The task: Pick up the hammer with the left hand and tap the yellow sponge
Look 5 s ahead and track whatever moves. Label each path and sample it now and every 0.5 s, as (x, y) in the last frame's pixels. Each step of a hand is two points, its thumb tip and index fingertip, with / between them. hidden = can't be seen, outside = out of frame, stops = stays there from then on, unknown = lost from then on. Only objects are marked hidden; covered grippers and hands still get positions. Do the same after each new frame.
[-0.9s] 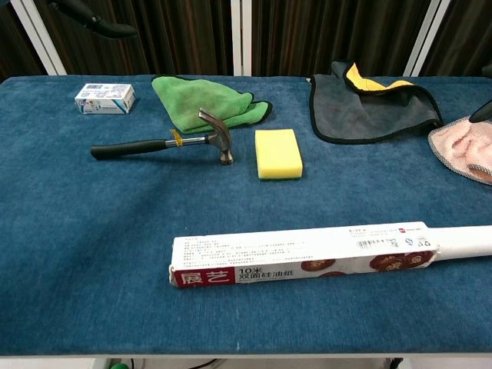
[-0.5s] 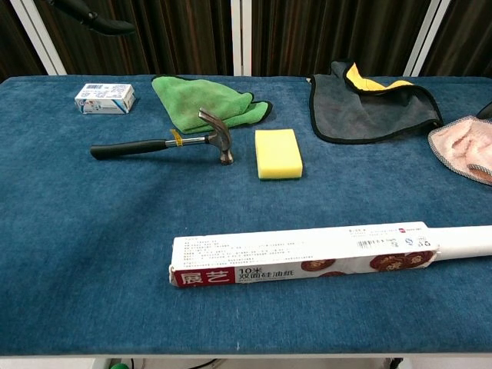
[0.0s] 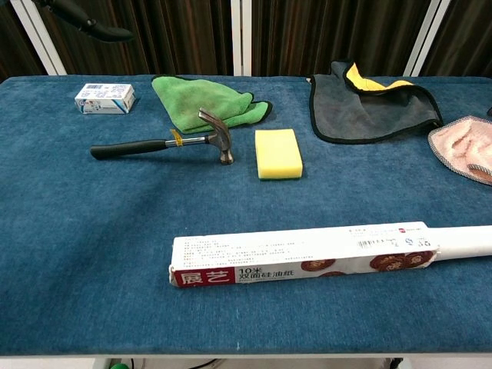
claw hammer with black handle: (168, 144) (168, 144) (168, 144) (168, 144) (168, 144) (168, 142) (165, 140) (168, 128) (174, 95) (199, 89) (216, 93)
left robot hand: (132, 35)/(151, 0) (162, 145)/(174, 87) (173, 158)/(187, 126) (178, 155)/(188, 134) (181, 149)/(188, 141) (176, 150)/(184, 146) (171, 148)/(178, 149) (172, 135)/(181, 137) (178, 103)/(190, 106) (202, 97)/(215, 100) (220, 101)/(231, 105)

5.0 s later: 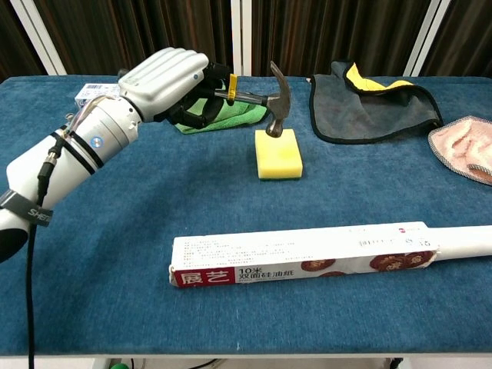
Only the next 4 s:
claw hammer with black handle: (216, 93) (223, 98) (217, 78) (218, 87) (219, 97) (222, 125) (191, 60) (135, 107) (122, 131)
left robot hand: (220, 101)/(231, 105) (225, 106)/(234, 109) (221, 85)/(233, 89) (222, 94)/(233, 97) (222, 105)/(233, 107) (226, 133)/(233, 138) (194, 68)/(201, 69) (139, 113)/(148, 118) (133, 125)/(133, 107)

